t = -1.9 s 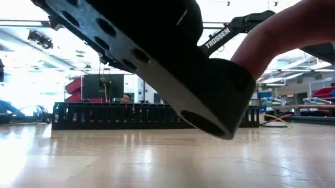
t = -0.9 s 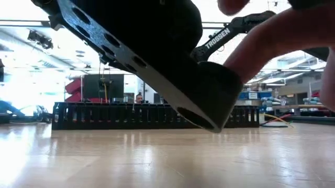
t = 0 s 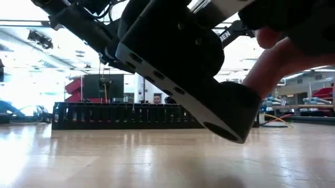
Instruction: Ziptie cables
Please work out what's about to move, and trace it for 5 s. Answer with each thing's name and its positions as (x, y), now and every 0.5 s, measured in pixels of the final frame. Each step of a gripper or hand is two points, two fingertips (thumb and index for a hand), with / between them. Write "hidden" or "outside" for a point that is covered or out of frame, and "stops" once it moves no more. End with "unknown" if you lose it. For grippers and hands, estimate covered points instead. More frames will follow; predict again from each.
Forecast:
human hand: (266, 45)/(232, 123) (273, 44)/(234, 124) (279, 45)/(240, 132) (277, 50)/(244, 138) (274, 50)/(247, 140) (265, 49)/(244, 138) (246, 60)/(239, 144) (251, 66)/(246, 149) (262, 55)/(256, 147) (247, 52)/(242, 142) (248, 48)/(237, 140)

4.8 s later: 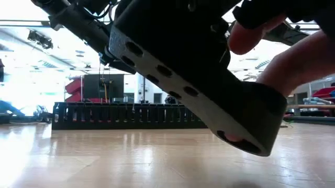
left gripper: (145, 72)/(136, 73) (145, 72)/(136, 73) (145, 72)/(136, 73) (145, 72)/(136, 73) (147, 65)/(137, 67) (149, 56)/(139, 58) (139, 48)/(131, 50) (130, 42)/(124, 44) (124, 53)/(121, 54) (116, 81)/(114, 82) (121, 77)/(119, 78)
right gripper: (182, 116)/(185, 116) (182, 116)/(185, 116) (182, 116)/(185, 116) (182, 116)/(185, 116) (180, 114)/(183, 114) (176, 108)/(180, 109) (174, 87)/(179, 93) (173, 69)/(181, 83) (171, 87)/(172, 88) (170, 100)/(173, 101) (183, 112)/(186, 114)
human hand: (238, 51)/(233, 138) (262, 43)/(244, 142) (285, 35)/(255, 146) (309, 27)/(266, 149) outside outside outside outside outside outside outside

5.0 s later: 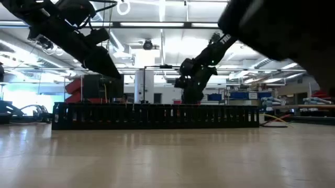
left gripper: (121, 77)/(119, 78) (121, 77)/(119, 78) (122, 76)/(120, 77) (120, 73)/(117, 80) (118, 69)/(115, 82) (115, 67)/(113, 83) (114, 66)/(112, 82) (115, 66)/(113, 80) (115, 65)/(113, 78) (116, 63)/(114, 75) (117, 54)/(115, 68)
right gripper: (183, 112)/(186, 114) (185, 114)/(189, 115) (187, 115)/(191, 116) (193, 80)/(196, 88) (198, 45)/(201, 60) (200, 38)/(203, 58) (195, 78)/(197, 92) (188, 109)/(191, 112) (190, 115)/(193, 118) (189, 109)/(193, 111) (182, 75)/(185, 78)

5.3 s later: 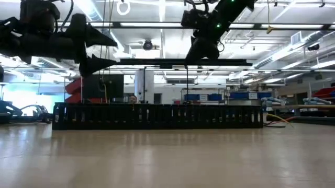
long black duct cover: (183, 62) (184, 61) (178, 58) (176, 60) (174, 60) (173, 66) (172, 72) (173, 75) (177, 75) (177, 77) (175, 81)
left gripper: (118, 45)/(117, 62) (118, 52)/(114, 73) (118, 50)/(115, 72) (117, 52)/(116, 68) (118, 54)/(117, 57) (121, 48)/(120, 51) (125, 41)/(124, 45) (129, 38)/(127, 42) (132, 39)/(130, 43) (132, 44)/(130, 47) (130, 50)/(128, 54)
right gripper: (185, 61)/(188, 64) (186, 61)/(191, 65) (182, 58)/(187, 61) (181, 58)/(184, 62) (180, 58)/(184, 62) (175, 57)/(178, 61) (170, 56)/(172, 61) (166, 61)/(169, 64) (165, 77)/(169, 72) (165, 84)/(171, 78) (169, 83)/(175, 80)

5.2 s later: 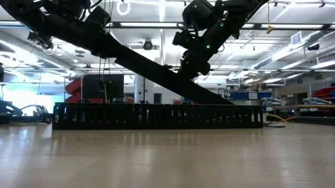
long black duct cover: (174, 82) (173, 83) (188, 69) (216, 62) (231, 67) (238, 84) (234, 89) (232, 90) (226, 85) (230, 85) (229, 81)
left gripper: (129, 52)/(127, 56) (129, 53)/(127, 56) (121, 44)/(125, 52) (102, 30)/(116, 47) (101, 23)/(119, 42) (135, 36)/(145, 55) (152, 61)/(156, 67) (159, 64)/(159, 68) (163, 63)/(162, 67) (164, 58)/(163, 62) (165, 52)/(164, 56)
right gripper: (172, 83)/(176, 81) (174, 82)/(177, 81) (188, 67)/(191, 67) (208, 56)/(213, 58) (228, 63)/(233, 66) (234, 80)/(239, 84) (230, 85)/(236, 89) (227, 85)/(233, 89) (222, 79)/(228, 84) (214, 72)/(219, 75) (207, 60)/(212, 60)

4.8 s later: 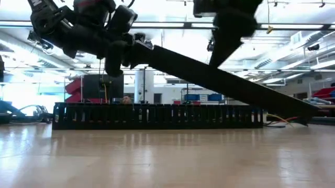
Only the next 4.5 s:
long black duct cover: (232, 86) (223, 76) (212, 70) (214, 63) (215, 67) (215, 67) (216, 68) (218, 68) (219, 74) (230, 81)
left gripper: (164, 55)/(163, 59) (164, 49)/(163, 53) (160, 46)/(159, 50) (161, 41)/(160, 46) (160, 41)/(158, 47) (160, 42)/(158, 48) (160, 42)/(158, 48) (160, 42)/(158, 48) (156, 39)/(156, 53) (152, 37)/(148, 54)
right gripper: (209, 67)/(214, 69) (198, 44)/(203, 43) (172, 13)/(175, 20) (179, 31)/(180, 50) (178, 65)/(184, 61) (179, 66)/(184, 61) (179, 65)/(184, 61) (180, 65)/(185, 61) (180, 66)/(186, 62) (188, 69)/(194, 65)

